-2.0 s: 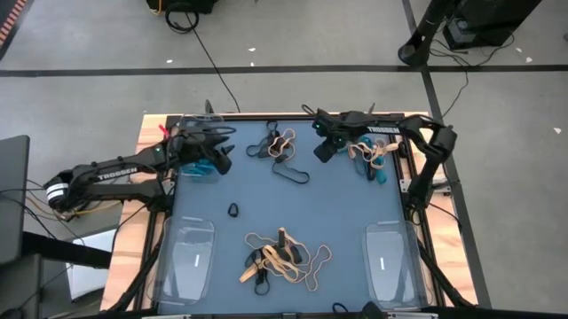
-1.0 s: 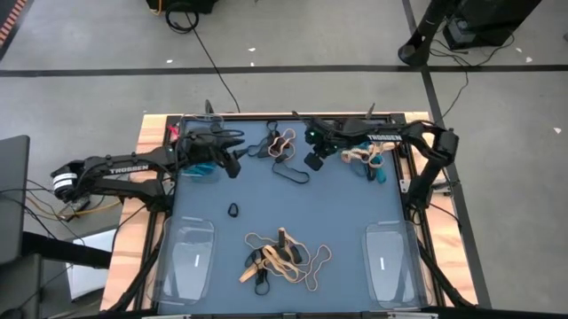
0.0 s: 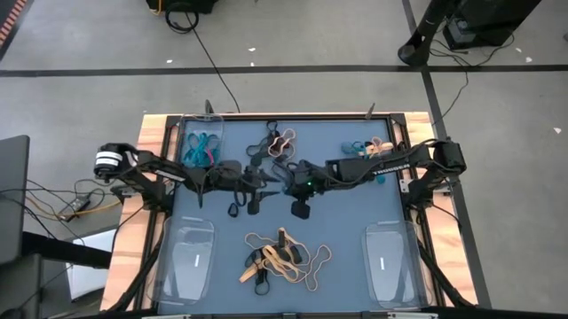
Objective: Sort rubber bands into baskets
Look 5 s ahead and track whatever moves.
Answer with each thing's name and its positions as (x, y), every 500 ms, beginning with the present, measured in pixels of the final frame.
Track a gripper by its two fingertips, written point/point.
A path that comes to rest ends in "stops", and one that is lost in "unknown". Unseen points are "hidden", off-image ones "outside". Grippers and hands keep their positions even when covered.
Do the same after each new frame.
teal rubber band: hidden hidden (275, 196) (276, 198) (211, 156) (203, 167) (202, 164) stops
robot's left gripper: (280, 182)/(280, 193) (281, 188)/(281, 198) (281, 196)/(281, 201) (281, 191)/(281, 192) (255, 159)/(255, 159) (215, 128)/(215, 128) (196, 130)/(198, 131) (188, 129)/(198, 133) (185, 127)/(195, 131) (188, 133)/(198, 138) (186, 128)/(197, 131)
robot's right gripper: (286, 195)/(286, 194) (279, 206)/(279, 206) (273, 205)/(273, 204) (274, 205)/(274, 204) (279, 199)/(281, 193) (280, 204)/(281, 197) (285, 198)/(287, 193) (306, 182)/(309, 178) (312, 181)/(315, 176) (311, 185)/(314, 180) (312, 193)/(314, 189)

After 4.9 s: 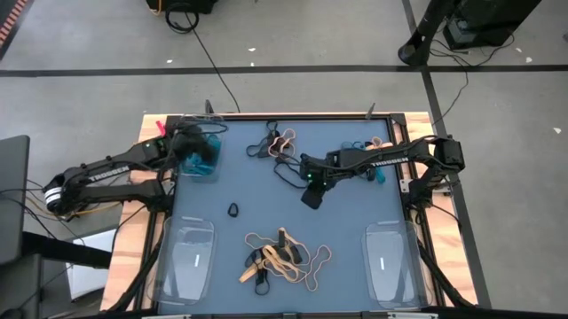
teal rubber band: (361, 149) (361, 149) (361, 149) (361, 149) hidden hidden (361, 149) (361, 149) (357, 155) (334, 169) (297, 165)
robot's left gripper: (196, 133)/(205, 138) (225, 143)/(232, 149) (246, 156)/(247, 166) (249, 161)/(250, 171) (264, 164)/(265, 173) (264, 165)/(266, 174) (264, 165)/(266, 174) (264, 165)/(266, 174) (266, 164)/(267, 173) (270, 165)/(270, 175) (281, 165)/(281, 176)
robot's right gripper: (311, 193)/(314, 188) (312, 191)/(315, 187) (317, 190)/(319, 185) (328, 183)/(330, 178) (353, 165)/(357, 159) (356, 148)/(363, 141) (355, 144)/(360, 140) (359, 150)/(363, 147) (354, 147)/(354, 147) (320, 158)/(320, 158) (293, 159)/(293, 159)

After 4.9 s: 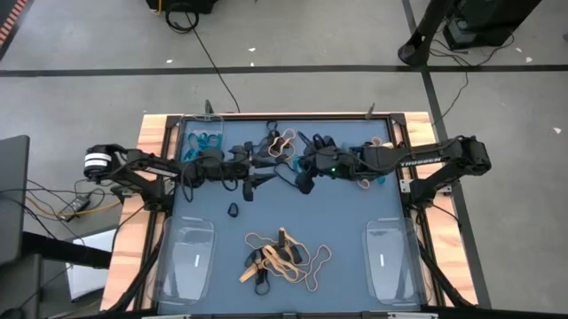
teal rubber band: (297, 165) (295, 168) (292, 171) (291, 169) (266, 153) (224, 130) (207, 145) (202, 154) stops
robot's left gripper: (277, 165)/(277, 175) (293, 168)/(293, 185) (295, 179)/(294, 186) (293, 185)/(293, 185) (275, 155)/(275, 155) (230, 138)/(230, 138) (202, 133)/(204, 133) (199, 129)/(209, 134) (232, 123)/(240, 130) (245, 132)/(251, 141) (247, 136)/(253, 145)
robot's right gripper: (295, 160)/(295, 160) (288, 163)/(288, 163) (288, 165)/(288, 165) (289, 168)/(291, 165) (323, 154)/(329, 147) (340, 175)/(346, 168) (339, 174)/(345, 168) (341, 171)/(349, 164) (348, 152)/(355, 148) (347, 146)/(352, 142) (352, 148)/(356, 145)

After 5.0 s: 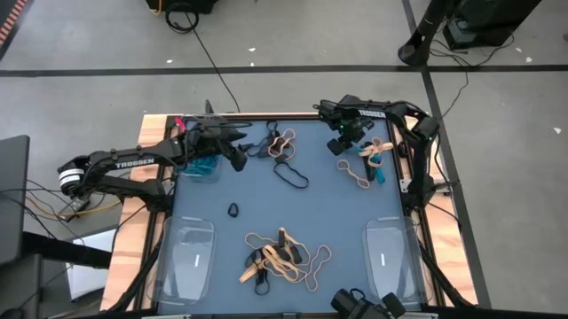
teal rubber band: (362, 150) (348, 153) (333, 157) (319, 161) (303, 163) (292, 165) (289, 164) (288, 159) (266, 155) (244, 151) (222, 147)
robot's left gripper: (247, 136)/(253, 145) (249, 133)/(255, 142) (268, 140)/(272, 150) (284, 152)/(286, 163) (289, 156)/(291, 167) (290, 159)/(292, 170) (291, 166)/(291, 175) (291, 165)/(291, 178) (291, 167)/(291, 172) (282, 163)/(282, 163) (238, 142)/(238, 142)
robot's right gripper: (352, 148)/(356, 145) (356, 149)/(356, 149) (340, 147)/(340, 147) (317, 156)/(317, 156) (299, 160)/(299, 160) (297, 158)/(297, 158) (295, 155)/(295, 155) (296, 153)/(296, 153) (289, 155)/(290, 154) (296, 152)/(297, 148) (343, 170)/(344, 167)

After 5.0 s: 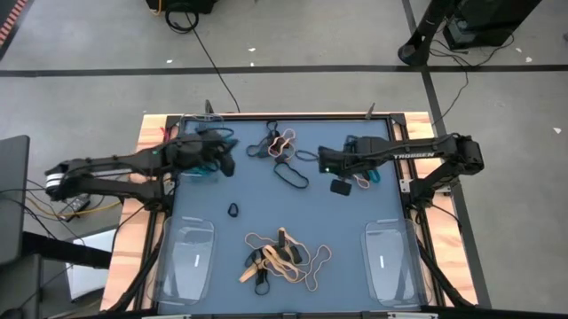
teal rubber band: (222, 147) (211, 140) stops
teal rubber band: (374, 172) hidden hidden hidden (374, 172) (374, 172) hidden hidden (311, 163) (314, 157) (315, 152)
thin tan rubber band: (353, 174) (353, 174) (353, 174) (353, 174) (353, 174) (353, 174) (353, 174) (352, 175) (339, 178) (329, 177) (326, 174)
thick tan rubber band: hidden (368, 153) (368, 153) hidden hidden hidden hidden hidden (348, 183) stops
robot's left gripper: (238, 142)/(238, 142) (213, 135)/(216, 136) (203, 128)/(216, 134) (214, 127)/(225, 134) (230, 131)/(238, 142) (236, 135)/(243, 145) (242, 140)/(249, 151) (259, 147)/(266, 158) (280, 156)/(283, 169) (284, 160)/(287, 174) (284, 160)/(287, 174)
robot's right gripper: (343, 170)/(344, 167) (360, 178)/(361, 173) (379, 177)/(381, 168) (378, 175)/(384, 168) (371, 178)/(377, 172) (370, 181)/(375, 176) (371, 182)/(371, 181) (356, 174)/(356, 173) (317, 167)/(317, 167) (304, 167)/(304, 167) (306, 167)/(306, 167)

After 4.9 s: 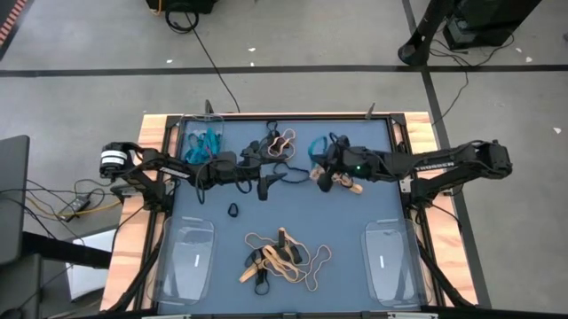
teal rubber band: (317, 149) (306, 165) (296, 185) (302, 172) (298, 180) (296, 179) (272, 170) (242, 158) (213, 147) (207, 148) (208, 151)
robot's left gripper: (284, 160)/(287, 174) (284, 160)/(287, 174) (284, 159)/(287, 173) (289, 162)/(291, 177) (303, 174)/(303, 185) (301, 178)/(301, 178) (273, 158)/(273, 158) (229, 143)/(230, 143) (201, 138)/(201, 138) (188, 141)/(189, 141) (185, 142)/(185, 142)
robot's right gripper: (311, 159)/(311, 159) (302, 175)/(302, 175) (302, 182)/(302, 182) (300, 182)/(300, 182) (299, 187)/(299, 187) (299, 184)/(299, 182) (305, 170)/(307, 164) stops

